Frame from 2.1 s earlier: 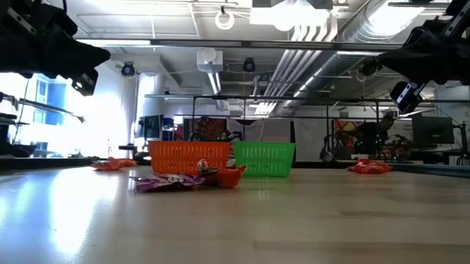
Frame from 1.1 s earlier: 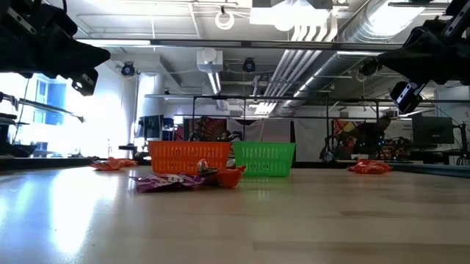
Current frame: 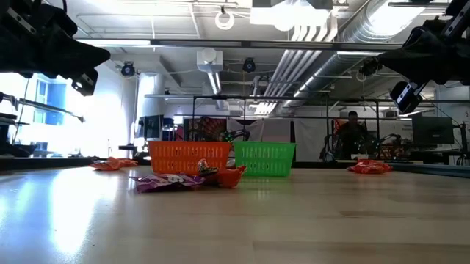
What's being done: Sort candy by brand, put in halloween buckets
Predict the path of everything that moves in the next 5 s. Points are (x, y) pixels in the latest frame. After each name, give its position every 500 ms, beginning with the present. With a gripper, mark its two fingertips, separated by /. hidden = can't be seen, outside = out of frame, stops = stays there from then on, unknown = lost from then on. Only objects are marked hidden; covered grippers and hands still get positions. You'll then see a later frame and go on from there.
red candy packet: (369, 167) (369, 167) (369, 167) (369, 167) (369, 167) (372, 167) (364, 149) (306, 117) (269, 115) (267, 138) (266, 160)
robot's left gripper: (109, 56)/(109, 56) (109, 56)/(109, 56) (109, 56)/(109, 56) (110, 51)/(110, 51) (118, 23)/(118, 23) (120, 28)/(120, 28) (120, 26)/(120, 26) (130, 22)/(130, 22) outside outside (185, 58)/(187, 52)
robot's right gripper: (379, 62)/(379, 62) (366, 39)/(366, 39) (349, 54)/(351, 58) (359, 142)/(379, 143) (365, 163)/(385, 163) (368, 170)/(385, 169) (369, 145)/(370, 145) (294, 93)/(294, 93) (270, 114)/(272, 116) (289, 104)/(302, 110) (347, 141)/(362, 142)

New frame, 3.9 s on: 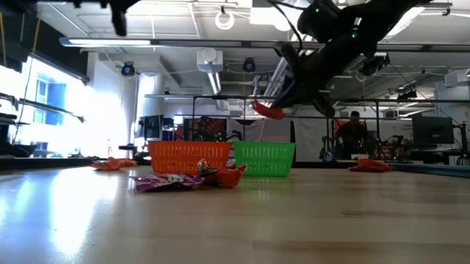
red candy packet: (269, 111) (268, 133) (267, 156) (266, 169) stops
red candy packet: (375, 165) (375, 165) (375, 165) (375, 166) (378, 166) (371, 160) (328, 128) (278, 117) (266, 156) (266, 166) (266, 166)
robot's left gripper: outside outside (185, 47)/(186, 44) (186, 80)/(192, 71) (186, 83)/(191, 74) (183, 86)/(189, 78) (179, 75)/(184, 68) (171, 51)/(175, 42) (169, 45)/(173, 36) (168, 49)/(170, 40) (167, 50)/(170, 42)
robot's right gripper: (271, 110)/(271, 111) (270, 95)/(282, 105) (345, 139)/(360, 139) (354, 155)/(371, 154) (359, 165)/(374, 164) (371, 167)/(371, 167) (321, 119)/(321, 119) (270, 101)/(270, 101) (254, 96)/(266, 110) (257, 57)/(271, 91) (237, 151)/(247, 157)

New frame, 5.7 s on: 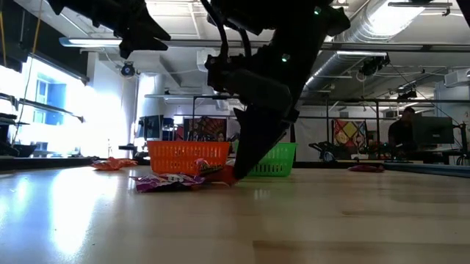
red-orange candy packet with dark logo: (219, 174) (261, 99) (263, 131) (264, 162) stops
red candy packet: hidden hidden hidden hidden hidden hidden hidden hidden (261, 123) (263, 159) (263, 159)
robot's left gripper: (168, 48)/(171, 40) (168, 49)/(170, 41) (168, 49)/(170, 41) (168, 49)/(170, 41) (168, 49)/(171, 40) (168, 49)/(171, 40) (171, 42)/(173, 31) (176, 16)/(176, 4) (174, 14)/(174, 2) outside (169, 17)/(169, 4)
robot's right gripper: (240, 175)/(241, 175) (279, 106)/(279, 106) (271, 117)/(279, 119) (447, 75)/(447, 97) outside outside outside (321, 71)/(321, 71) (259, 117)/(263, 119) (239, 94)/(255, 104) (226, 143)/(243, 149)

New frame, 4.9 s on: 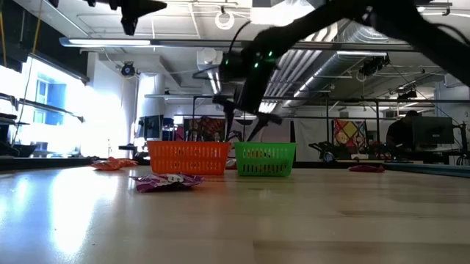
shiny pale red candy packet: (236, 164) (236, 164) (236, 164) (241, 164) (249, 150) (257, 137) (261, 140) (263, 154) stops
orange candy packet: (109, 164) (109, 164) (109, 164) (109, 164) (109, 164) (109, 164) (109, 164) (109, 164) (109, 164) (107, 164) (123, 133)
robot's left gripper: (168, 7)/outside (172, 40)/(173, 29) (177, 55)/(178, 45) (177, 56)/(179, 46) (177, 56)/(179, 47) (177, 57)/(179, 47) (179, 53)/(181, 43) (135, 107)/(140, 104) (119, 151)/(125, 152) (113, 163)/(118, 164) (127, 128)/(127, 128)
robot's right gripper: (228, 139)/(245, 145) (230, 156)/(247, 160) (232, 161)/(244, 165) (249, 161)/(250, 161) (277, 112)/(277, 112) (276, 128)/(276, 128) (276, 128)/(282, 131) (292, 86)/(300, 92) (289, 73)/(297, 81) (287, 71)/(296, 78) (305, 73)/(314, 79)

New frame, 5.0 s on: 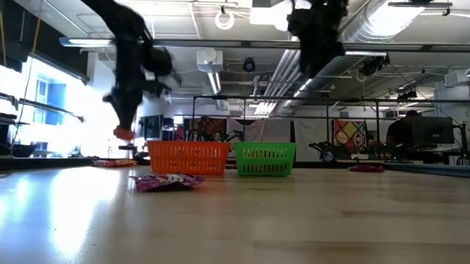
orange candy packet: (123, 133) (191, 114) (241, 120) (260, 155) stops
robot's left gripper: (127, 128)/(127, 128) (187, 99)/(187, 99) (245, 107)/(246, 107) (238, 108)/(247, 99) (5, 52)/outside outside outside outside outside outside (216, 59)/(216, 59)
robot's right gripper: (305, 73)/(314, 79) (323, 58)/(334, 62) (324, 58)/(334, 61) (324, 58)/(334, 61) (321, 54)/(332, 61) (313, 18)/(327, 34) (316, 6)/(330, 23) (315, 8)/(328, 24) (314, 9)/(328, 25) (313, 14)/(327, 27) (278, 9)/(292, 21)

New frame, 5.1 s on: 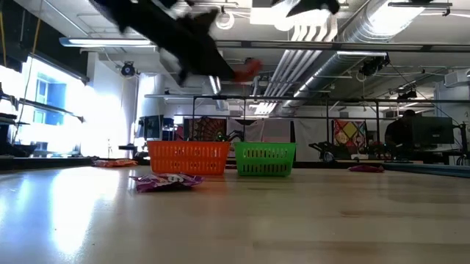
red candy packet: (248, 71) (270, 120) (262, 147) stops
robot's left gripper: (235, 78)/(235, 78) (258, 114)/(259, 113) (220, 98)/(226, 94) (146, 144)/(159, 143) (124, 158)/(138, 160) (126, 163)/(133, 164) (132, 164)/(132, 164) (129, 144)/(131, 144) (120, 155)/(130, 156) (121, 164)/(130, 167) (125, 162)/(125, 163)
robot's right gripper: (272, 4)/(284, 17) (270, 15)/(281, 27) (272, 18)/(283, 29) (270, 23)/(281, 35) (268, 31)/(280, 42) (269, 32)/(280, 43) (270, 35)/(282, 45) stops

